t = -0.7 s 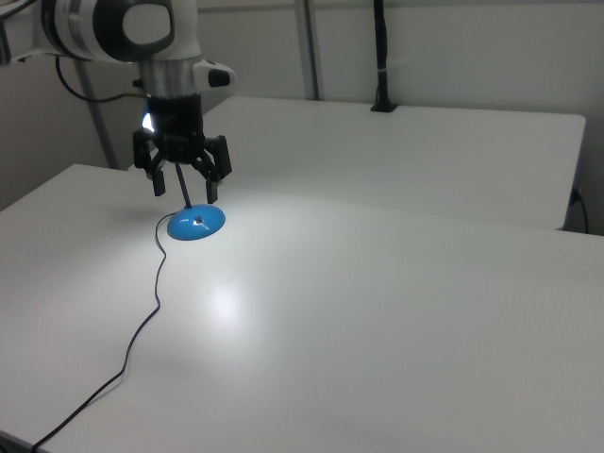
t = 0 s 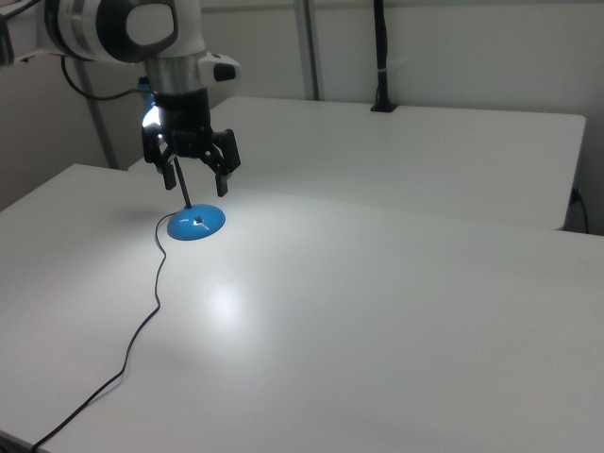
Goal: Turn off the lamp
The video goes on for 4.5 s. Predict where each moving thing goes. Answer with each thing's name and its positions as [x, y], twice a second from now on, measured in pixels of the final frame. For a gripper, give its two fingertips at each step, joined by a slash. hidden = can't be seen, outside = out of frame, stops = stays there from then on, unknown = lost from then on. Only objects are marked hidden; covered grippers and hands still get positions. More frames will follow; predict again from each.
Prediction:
gripper: [222, 194]/[175, 188] [212, 197]/[190, 195] [198, 208]/[198, 208] [192, 206]/[191, 206] [199, 213]/[198, 213] [203, 220]/[203, 220] [205, 221]/[205, 221] [197, 199]/[196, 199] [222, 196]/[195, 190] [232, 194]/[191, 183]

